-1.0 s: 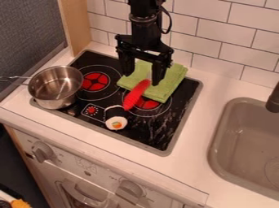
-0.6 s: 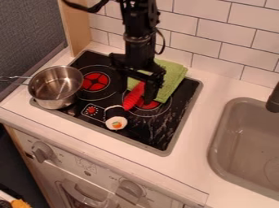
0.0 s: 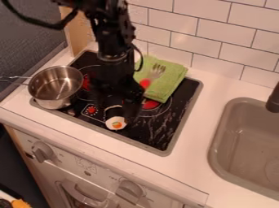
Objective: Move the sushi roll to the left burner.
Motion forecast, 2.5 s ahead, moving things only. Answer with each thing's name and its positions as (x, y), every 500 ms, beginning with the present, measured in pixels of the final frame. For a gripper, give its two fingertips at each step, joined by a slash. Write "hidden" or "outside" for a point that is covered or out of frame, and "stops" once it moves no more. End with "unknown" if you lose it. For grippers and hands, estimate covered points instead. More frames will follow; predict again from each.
sushi roll: (116, 118) (113, 122) (116, 81) (120, 55) (110, 58) (107, 64)
black robot gripper: (102, 110)/(129, 123) (103, 121)/(126, 130) (107, 82)/(126, 88) (113, 57)/(129, 62) (103, 59)/(119, 64) (96, 61)/(116, 66)

